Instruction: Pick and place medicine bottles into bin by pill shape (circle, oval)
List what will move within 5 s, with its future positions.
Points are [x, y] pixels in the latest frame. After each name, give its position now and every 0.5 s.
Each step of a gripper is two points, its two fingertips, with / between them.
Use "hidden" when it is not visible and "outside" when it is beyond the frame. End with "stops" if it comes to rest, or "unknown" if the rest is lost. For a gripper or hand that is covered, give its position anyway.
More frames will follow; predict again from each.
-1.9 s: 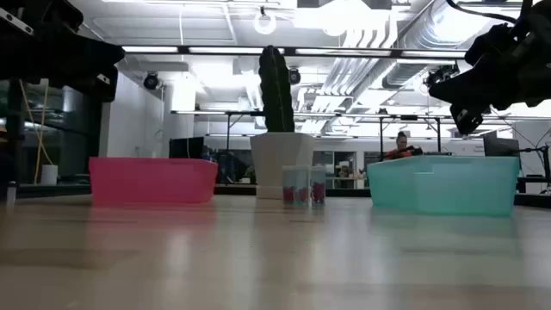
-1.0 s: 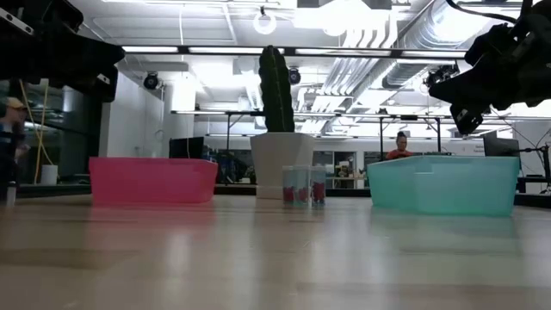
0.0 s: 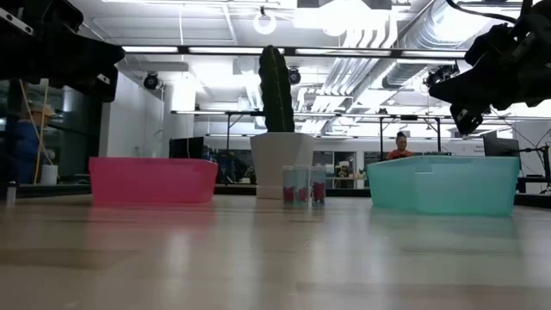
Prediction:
robot's left gripper: [122, 54]/[122, 54] [122, 54]/[122, 54] [122, 54]/[122, 54] [122, 54]/[122, 54] [122, 54]/[122, 54] [122, 54]/[122, 54] [122, 54]/[122, 54] [122, 54]/[122, 54] [123, 45]/[123, 45] [132, 35]/[132, 35] [132, 26]/[132, 26]
robot's right gripper: [430, 94]/[430, 94] [430, 94]/[430, 94] [430, 94]/[430, 94] [430, 94]/[430, 94] [430, 94]/[430, 94] [430, 94]/[430, 94] [430, 94]/[430, 94] [430, 94]/[430, 94] [430, 93]/[430, 93] outside [351, 60]/[351, 63]

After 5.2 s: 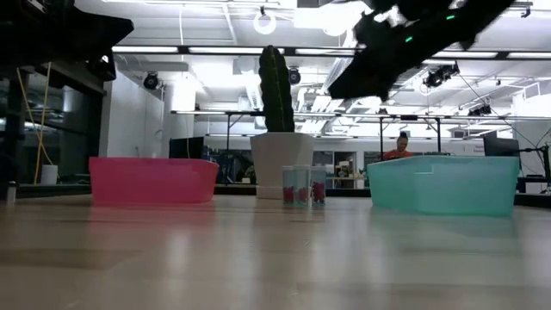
robot's left gripper: [132, 26]/[132, 26] [132, 27]/[132, 27] [133, 28]/[133, 28] [133, 29]/[133, 29] [133, 29]/[133, 29] [133, 30]/[133, 30] [133, 30]/[133, 30] [133, 30]/[133, 30] [133, 30]/[133, 30] [139, 38]/[139, 38] [154, 57]/[153, 56]
robot's right gripper: [326, 96]/[328, 101] [321, 168]/[321, 167] [318, 183]/[317, 181] [326, 166]/[325, 165] [385, 107]/[385, 108] [400, 172]/[401, 171] [395, 174]/[397, 173] [392, 173]/[397, 173] [356, 116]/[361, 120] [324, 107]/[329, 115] [293, 154]/[302, 153]

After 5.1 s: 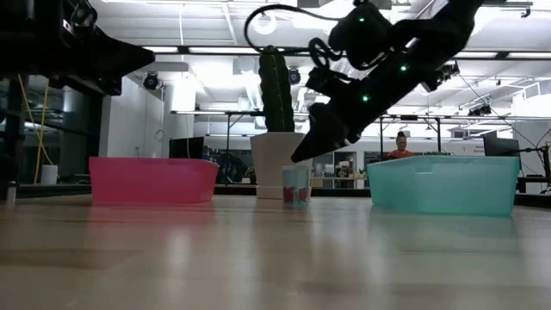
clear pill bottle with red pills: [302, 185] [302, 185] [301, 186] [300, 186] [301, 187] [301, 186] [315, 177] [385, 136] hidden hidden hidden
robot's right gripper: [292, 161]/[301, 159] [293, 167]/[302, 167] [295, 167]/[302, 168] [294, 167]/[303, 169] [290, 185]/[301, 185] [287, 174]/[297, 175] [293, 162]/[297, 162] [374, 125]/[378, 123] [408, 172]/[413, 168] [401, 174]/[406, 172] [397, 174]/[402, 173]

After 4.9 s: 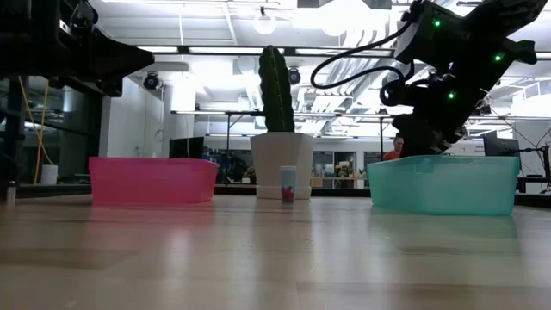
clear pill bottle with red pills: [288, 184] [288, 184] [288, 184] [288, 184] [288, 184] [288, 184] [298, 173] [338, 131] [408, 136] [425, 155] hidden
robot's right gripper: [397, 174]/[402, 173] [396, 175]/[404, 173] [376, 129]/[388, 130] [302, 105]/[313, 113] [272, 158]/[286, 160] [277, 171]/[289, 171] [280, 170]/[286, 170] [324, 114]/[330, 114] [401, 116]/[405, 118] [416, 138]/[422, 137] [406, 161]/[413, 160]

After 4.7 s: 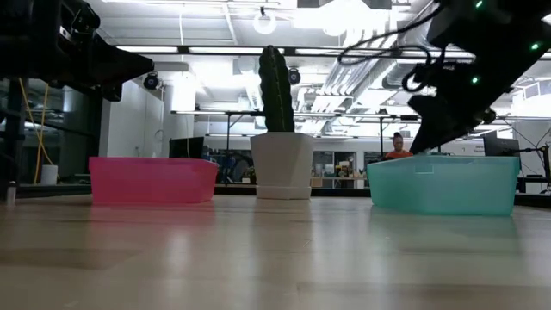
robot's left gripper: [154, 67]/[153, 65] [154, 67]/[153, 65] [154, 67]/[153, 65] [155, 61]/[154, 60] [155, 60]/[154, 58] [155, 44]/[150, 36] [171, 13]/outside [179, 31]/[163, 18] [180, 26]/[164, 12] [182, 14]/outside [182, 12]/outside
robot's right gripper: [412, 152]/[419, 151] [401, 165]/[408, 164] [399, 165]/[411, 164] [376, 109]/[389, 112] [344, 60]/[344, 72] [344, 60]/[344, 72] [343, 63]/[344, 75] [343, 60]/[344, 75] [390, 51]/[388, 71] [510, 51]/[506, 72] outside

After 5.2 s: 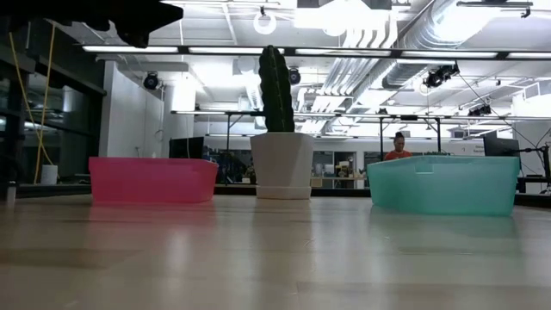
clear pill bottle: hidden hidden hidden hidden hidden hidden hidden [420, 136] [443, 165] hidden hidden
teal plastic bin: [443, 185] [443, 185] [443, 185] [443, 185] [443, 185] [443, 185] [443, 185] [448, 185] [455, 185] stops
robot's left gripper: [183, 13]/outside [189, 24]/[179, 9] [189, 24]/[179, 9] [189, 24]/[179, 9] [189, 24]/[179, 9] [189, 24]/[179, 9] [189, 24]/[179, 9] [191, 31]/[180, 16] [192, 33]/[184, 20] stops
robot's right gripper: outside outside outside outside outside outside [514, 7]/[516, 13] [444, 134]/[446, 129] [449, 154]/[453, 153] [436, 170]/[444, 169] [427, 170]/[440, 168]

